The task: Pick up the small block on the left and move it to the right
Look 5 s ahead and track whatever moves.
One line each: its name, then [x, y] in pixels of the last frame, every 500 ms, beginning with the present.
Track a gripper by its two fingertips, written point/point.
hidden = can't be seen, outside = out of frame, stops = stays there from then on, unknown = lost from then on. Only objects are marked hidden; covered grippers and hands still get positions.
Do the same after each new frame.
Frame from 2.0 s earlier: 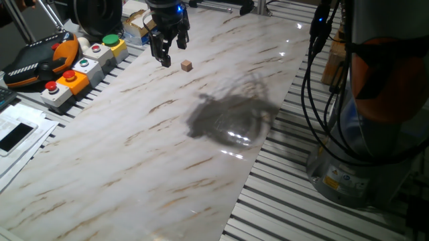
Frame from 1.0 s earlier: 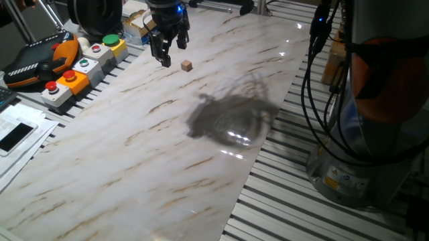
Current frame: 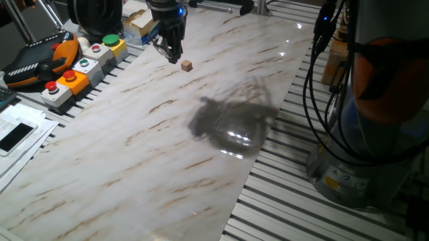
gripper: [174, 60]/[176, 57] [176, 58]/[176, 57] [184, 60]/[184, 60] [187, 59]/[187, 59] [187, 58]/[187, 58] [191, 59]/[191, 59] [192, 58]/[192, 58] [192, 58]/[192, 58] [192, 58]/[192, 58] [190, 56]/[190, 56] [186, 57]/[189, 55]

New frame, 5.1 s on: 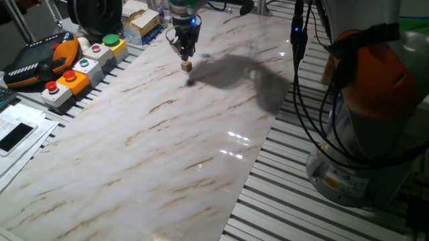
gripper: [185, 58]/[189, 55] [182, 61]/[192, 52] [180, 63]/[193, 54] [181, 65]/[192, 56] [182, 66]/[193, 57] [182, 67]/[193, 58] [182, 67]/[192, 59] [181, 68]/[191, 60] [183, 67]/[189, 62] [181, 65]/[186, 61] [176, 63]/[181, 58]

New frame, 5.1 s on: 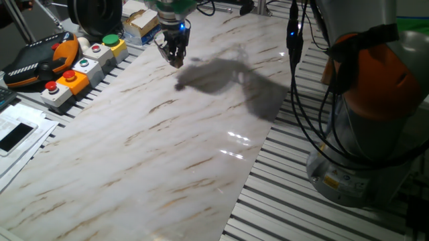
small wooden block: [177, 63] [174, 71] [172, 74] [171, 78] [165, 85] [157, 96] [152, 104] [146, 112] [139, 120] [133, 128] [127, 134]
gripper: [174, 63]/[180, 59] [171, 71]/[177, 66] [167, 79]/[172, 73] [167, 79]/[172, 73] [159, 84]/[165, 78] [153, 96]/[160, 90] [144, 110]/[151, 104] [142, 112]/[149, 106] [142, 112]/[148, 106] [131, 122]/[138, 115] [122, 137]/[129, 130]

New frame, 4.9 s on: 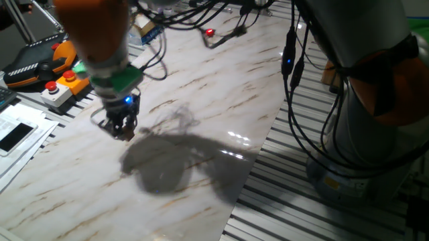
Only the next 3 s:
gripper: [124, 135]/[130, 128] [122, 136]/[130, 130] [122, 140]/[131, 134] [120, 142]/[133, 134] [123, 134]/[133, 127] [134, 117]/[135, 116] [140, 108]/[140, 108]

